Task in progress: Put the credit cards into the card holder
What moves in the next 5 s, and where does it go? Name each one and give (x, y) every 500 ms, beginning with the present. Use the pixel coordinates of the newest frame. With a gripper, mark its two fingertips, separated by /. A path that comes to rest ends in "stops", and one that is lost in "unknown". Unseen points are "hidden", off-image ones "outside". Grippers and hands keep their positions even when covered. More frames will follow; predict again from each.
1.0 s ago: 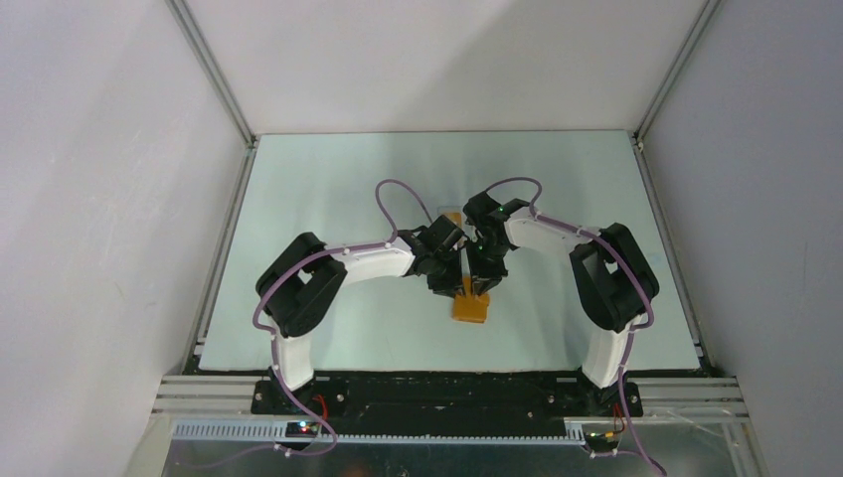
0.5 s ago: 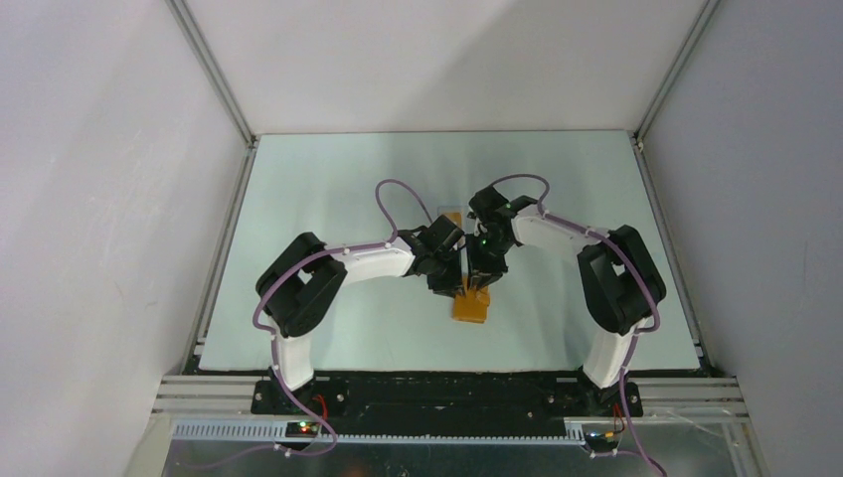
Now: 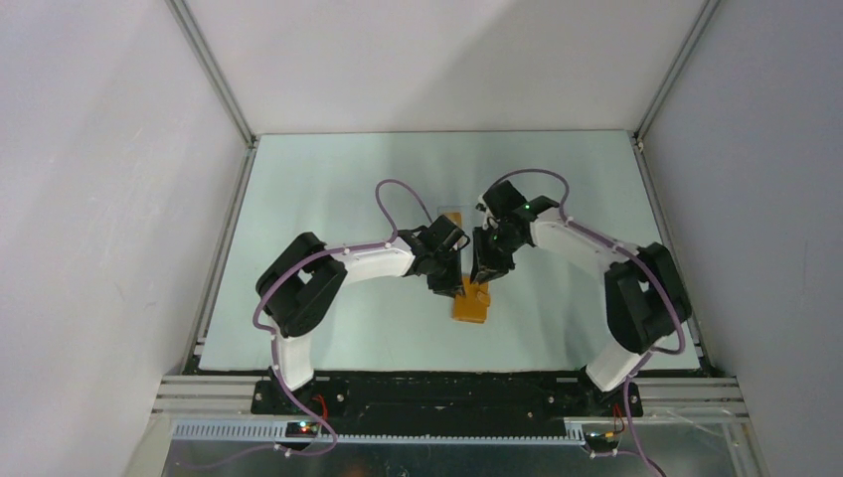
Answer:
robot's left gripper: (459, 296)/(463, 295) (459, 296)/(463, 295) (459, 296)/(463, 295) (459, 296)/(463, 295) (459, 296)/(463, 295) (459, 296)/(463, 295) (459, 296)/(463, 296) (460, 296)/(463, 296) (450, 286)/(471, 283) (399, 256)/(427, 246) (294, 240)/(328, 227)
robot's right gripper: (473, 281)/(478, 282) (488, 287)/(488, 287) (482, 296)/(482, 296) (480, 297)/(480, 297) (480, 298)/(480, 298) (477, 297)/(477, 297) (477, 299)/(477, 299) (477, 298)/(477, 298) (483, 269)/(487, 269) (512, 249)/(543, 255) (554, 245)/(591, 255)

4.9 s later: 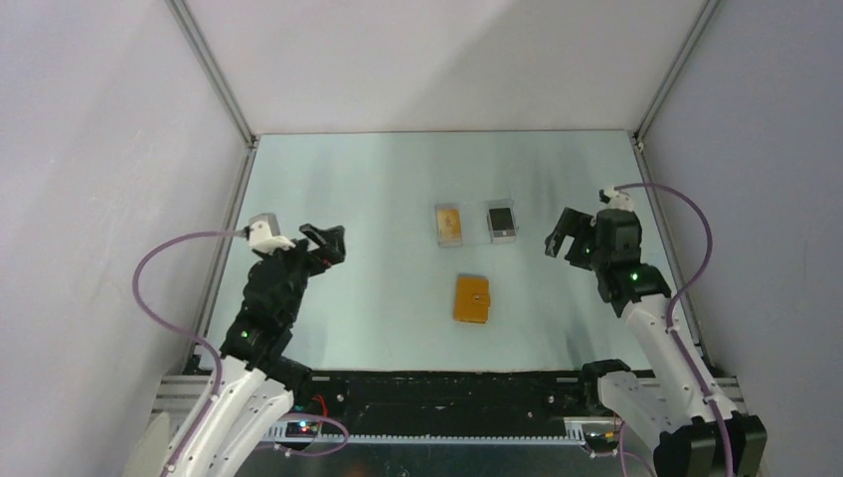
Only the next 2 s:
robot's left gripper: (310, 238)/(341, 226) (276, 256)/(313, 244) (273, 238)/(308, 226) (272, 246)/(309, 236) (267, 239)/(302, 228)
robot's right gripper: (548, 240)/(584, 250) (571, 261)/(606, 273) (566, 238)/(601, 245) (560, 232)/(595, 236) (558, 232)/(593, 235)

